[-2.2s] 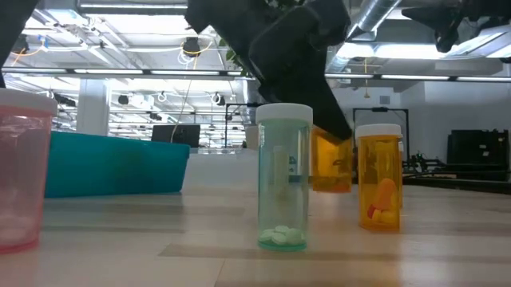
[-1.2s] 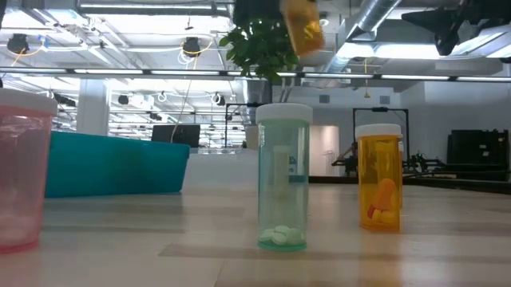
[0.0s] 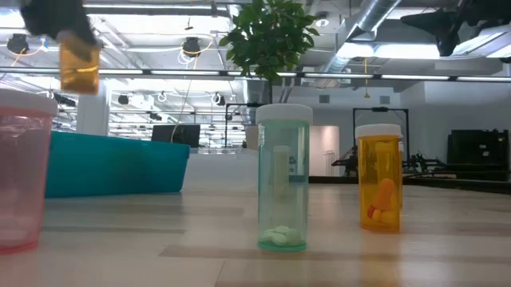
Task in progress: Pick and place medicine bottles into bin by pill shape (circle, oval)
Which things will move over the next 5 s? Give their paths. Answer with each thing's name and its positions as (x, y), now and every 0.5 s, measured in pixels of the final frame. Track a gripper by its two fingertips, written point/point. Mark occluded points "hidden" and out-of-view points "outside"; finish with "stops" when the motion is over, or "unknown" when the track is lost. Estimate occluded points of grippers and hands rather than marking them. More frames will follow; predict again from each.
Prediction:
wide amber pill bottle: (78, 63) (67, 122) (72, 135) (76, 139) hidden hidden hidden hidden hidden hidden hidden
robot's left gripper: (92, 60)/(96, 45) (80, 113)/(81, 108) (86, 123)/(89, 119) (89, 125)/(89, 123) (82, 131)/(82, 130) (81, 138)/(81, 138) (79, 135)/(79, 131) (93, 109)/(96, 95) (104, 83)/(109, 61) (112, 68)/(121, 34) outside
robot's right gripper: outside/(400, 18) outside/(399, 22) outside/(399, 23) outside/(399, 23) outside/(399, 23) outside/(399, 21) outside/(399, 21) outside/(399, 21) outside/(399, 21) outside/(399, 24) (398, 20)/(393, 43)

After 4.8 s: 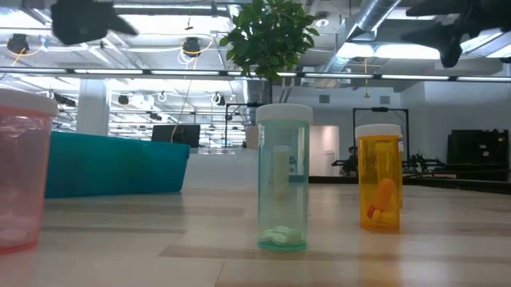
robot's left gripper: (137, 34)/outside outside outside outside outside outside outside outside outside outside outside
robot's right gripper: (404, 13)/(399, 36) (380, 18)/(374, 44) outside/(376, 16) outside/(377, 9) outside outside outside outside outside outside outside

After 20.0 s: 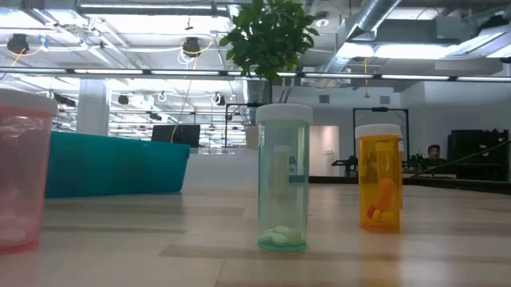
slim amber pill bottle: (393, 175) (393, 175) (393, 175) (393, 175) (393, 175) (393, 175) (393, 175) (393, 175) (381, 160) (353, 121) (330, 90)
robot's right gripper: outside outside outside/(388, 17) (393, 34)/(384, 57) (379, 88)/(371, 104) (390, 140)/(377, 144) (395, 156)/(380, 157) (393, 156)/(383, 157) (390, 156)/(384, 156) (384, 140)/(379, 142) (315, 66)/(315, 72)

